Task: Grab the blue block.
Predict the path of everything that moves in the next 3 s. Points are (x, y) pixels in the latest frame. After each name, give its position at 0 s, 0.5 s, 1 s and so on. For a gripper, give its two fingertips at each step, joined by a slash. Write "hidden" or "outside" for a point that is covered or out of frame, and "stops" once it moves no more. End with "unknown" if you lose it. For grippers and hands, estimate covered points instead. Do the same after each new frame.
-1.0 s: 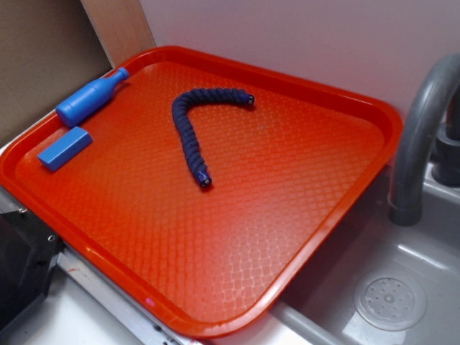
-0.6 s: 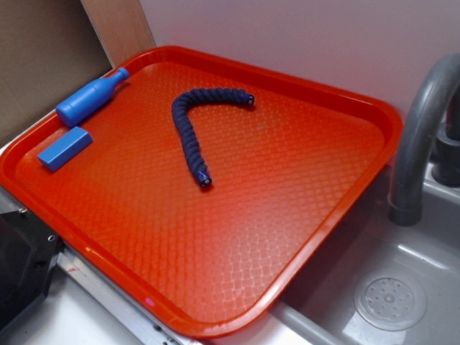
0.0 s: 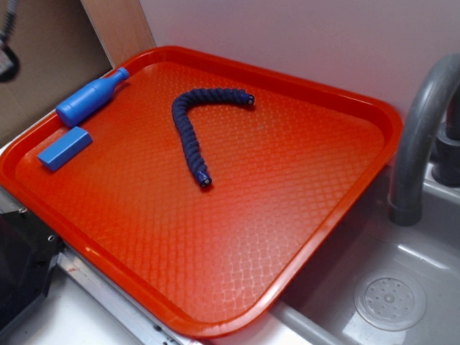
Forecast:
blue rectangular block: (65, 149) (65, 149) (65, 149) (65, 150) (65, 152) (59, 124) (52, 97)
robot's right gripper: outside/(12, 61) (48, 91)/(70, 102) (68, 117)/(89, 130) (83, 132)/(103, 150) (84, 134)/(104, 150) (84, 134)/(100, 149) (73, 75)/(96, 87)

